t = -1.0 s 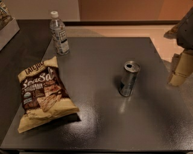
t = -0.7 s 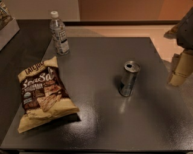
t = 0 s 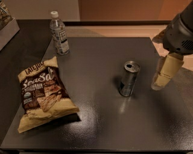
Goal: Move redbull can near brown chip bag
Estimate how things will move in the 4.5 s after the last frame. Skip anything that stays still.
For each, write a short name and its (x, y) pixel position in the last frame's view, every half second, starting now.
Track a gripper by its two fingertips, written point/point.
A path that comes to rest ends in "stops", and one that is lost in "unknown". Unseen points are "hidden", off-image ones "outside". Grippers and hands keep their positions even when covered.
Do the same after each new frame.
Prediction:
Red Bull can: (129, 79) (129, 79) (128, 79) (128, 79) (127, 78) (120, 76) (104, 73) (90, 76) (82, 80) (78, 82)
robot gripper: (155, 88)/(153, 41) (142, 90)/(141, 45) (134, 94)/(131, 49) (127, 86)/(126, 60) (123, 81)/(123, 63) (116, 77)/(116, 62) (100, 73)/(99, 59) (85, 76)/(84, 62) (77, 81)/(75, 66) (74, 83)/(72, 68)

